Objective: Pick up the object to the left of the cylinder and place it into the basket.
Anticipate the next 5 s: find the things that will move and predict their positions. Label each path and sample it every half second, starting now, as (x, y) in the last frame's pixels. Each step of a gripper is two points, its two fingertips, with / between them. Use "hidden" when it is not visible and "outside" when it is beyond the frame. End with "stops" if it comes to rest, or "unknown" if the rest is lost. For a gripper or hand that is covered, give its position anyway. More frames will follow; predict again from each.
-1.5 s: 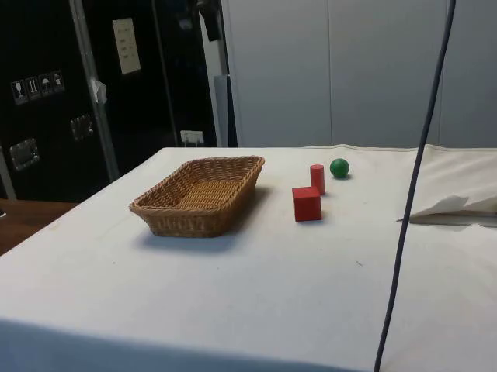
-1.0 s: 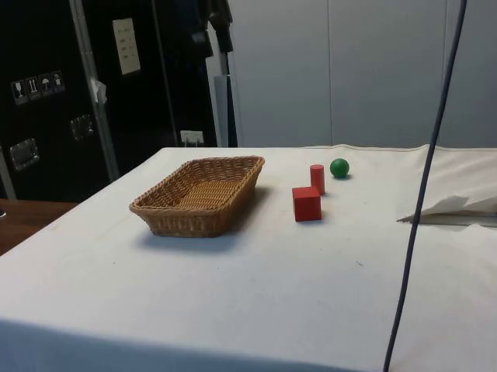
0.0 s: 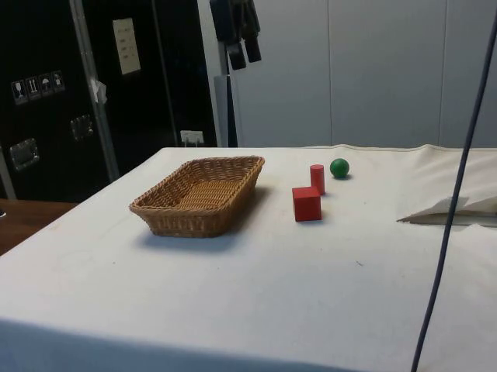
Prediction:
black robot gripper: (239, 67)/(255, 60) (252, 69)/(266, 61) (265, 71)/(277, 62) (272, 78)/(283, 67) (280, 102)/(287, 87) (284, 131)/(287, 113) (291, 152)/(292, 132) (301, 170)/(299, 149) (308, 185)/(305, 164) (312, 197)/(308, 174) (312, 206)/(309, 182)

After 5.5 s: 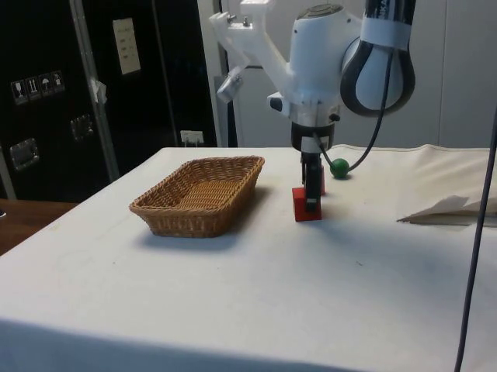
red cube: (307, 204) (307, 204) (307, 204) (307, 204) (297, 193) (287, 183) (266, 164) (240, 145) (222, 157) (207, 174) (207, 186)
black robot gripper: (311, 210)/(308, 186) (310, 209)/(308, 185) (313, 212)/(310, 188) (307, 212)/(306, 195) (297, 203)/(296, 188) (287, 194)/(287, 181) (265, 177)/(266, 164) (238, 157)/(241, 144) (218, 170)/(223, 157) (202, 187)/(209, 173) (200, 192)/(208, 174)

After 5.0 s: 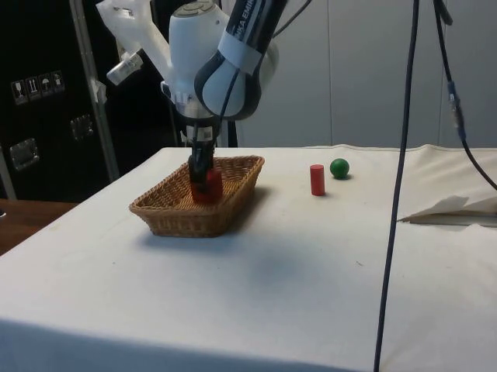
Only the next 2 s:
black robot gripper: (200, 192)/(208, 174) (198, 189)/(208, 168) (194, 176)/(204, 156) (187, 153)/(199, 134) (183, 139)/(196, 122)

